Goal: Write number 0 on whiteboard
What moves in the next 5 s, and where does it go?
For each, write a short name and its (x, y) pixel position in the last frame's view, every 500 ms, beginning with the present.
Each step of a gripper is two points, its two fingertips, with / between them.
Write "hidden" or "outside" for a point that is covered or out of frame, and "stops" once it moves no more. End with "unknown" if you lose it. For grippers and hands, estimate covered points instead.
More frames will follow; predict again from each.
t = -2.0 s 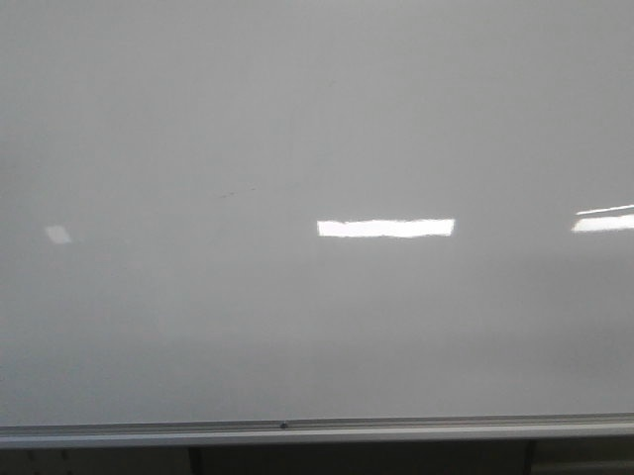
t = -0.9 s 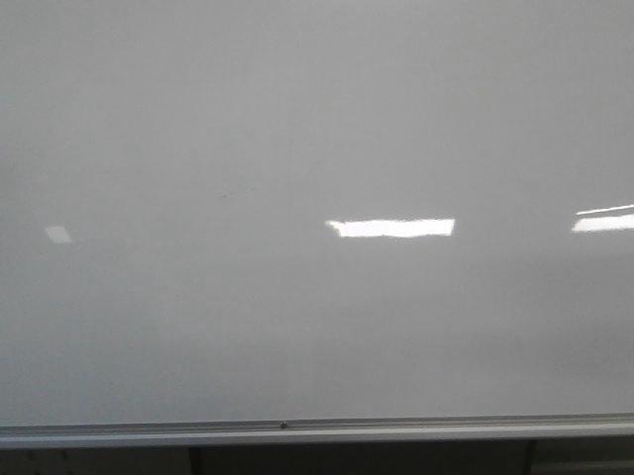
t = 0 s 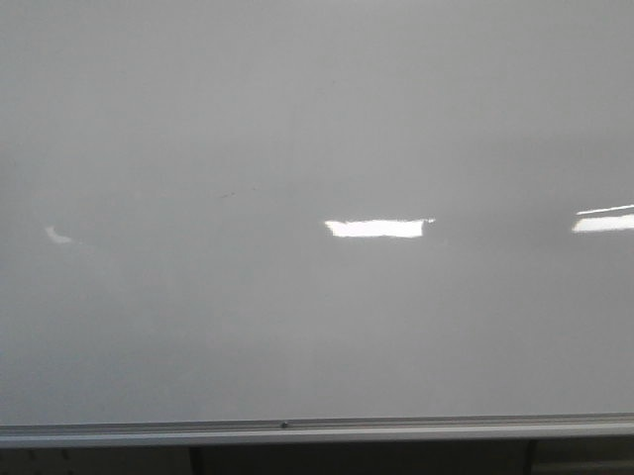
white marker with black tip and taped body: hidden hidden hidden hidden hidden hidden hidden hidden (272, 207) (315, 178) (318, 176)
left gripper: outside outside outside outside outside outside (12, 200)/(6, 194) (152, 256)/(141, 244) (273, 295)/(259, 278) (320, 295)/(306, 275) (324, 293)/(310, 273)

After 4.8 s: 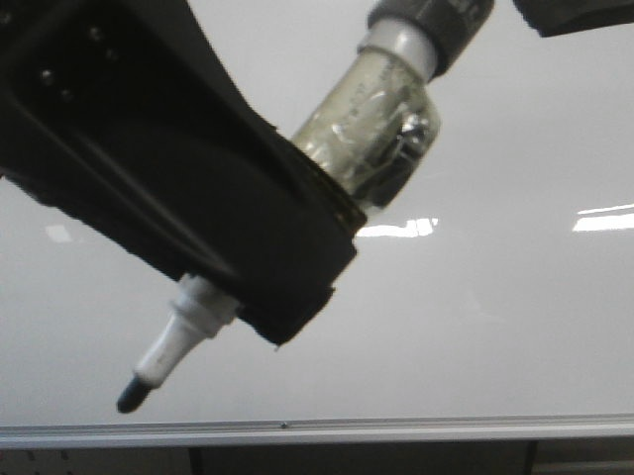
white marker with black tip and taped body: (317, 176) (319, 176) (320, 191) (322, 205) (454, 241) (597, 107) (616, 51) (567, 21) (547, 21) (541, 36) (537, 47)
left gripper: (323, 293)/(309, 273) (325, 293)/(311, 273) (330, 286)/(317, 261) (336, 278)/(322, 250) (300, 224)/(285, 210) (214, 130)/(196, 163) (190, 129)/(178, 151) stops
right gripper: (515, 0)/(530, 15) (416, 0)/(411, 114) (383, 27)/(381, 105) (351, 54)/(352, 96) (447, 124)/(444, 143) outside outside outside outside (535, 6)/(541, 13) (531, 14)/(538, 21)

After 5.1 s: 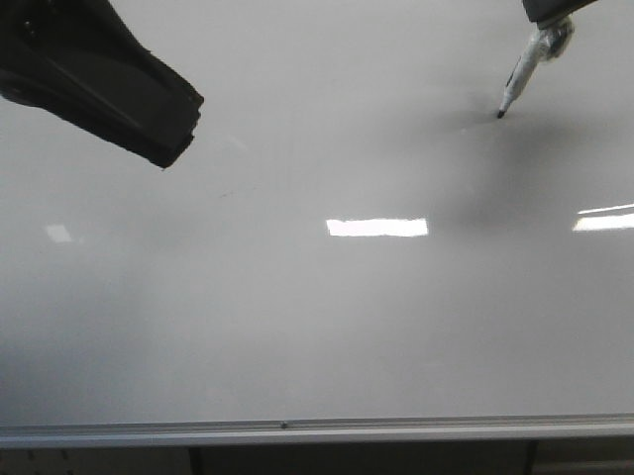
white marker with black tip and taped body: (537, 48) (554, 63) (570, 78) (579, 67) (556, 34) (513, 26) (491, 13) (390, 20) (298, 26) (264, 27) (241, 42)
left gripper: (188, 133)/(178, 150) (188, 133)/(178, 150) (188, 133)/(178, 150) (188, 133)/(178, 150) (188, 133)/(178, 150) (188, 133)/(178, 150) (197, 119)/(187, 138) (278, 40)/(269, 82) (325, 0)/(323, 30) (326, 0)/(326, 14) (303, 30)/(296, 55)
right gripper: (530, 16)/(537, 23) (542, 30)/(551, 38) (555, 45)/(564, 53) (562, 33)/(572, 41) (540, 0)/(549, 6) (506, 0)/(514, 4) outside outside outside outside outside

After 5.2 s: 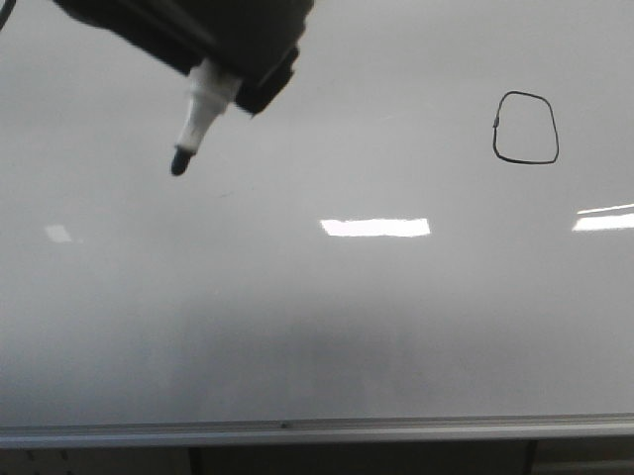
white marker with black tip and taped body: (226, 54) (34, 69) hidden hidden hidden hidden hidden hidden hidden hidden hidden
left gripper: (285, 54)/(275, 87) (48, 105)/(40, 97) outside outside outside outside outside outside outside outside outside

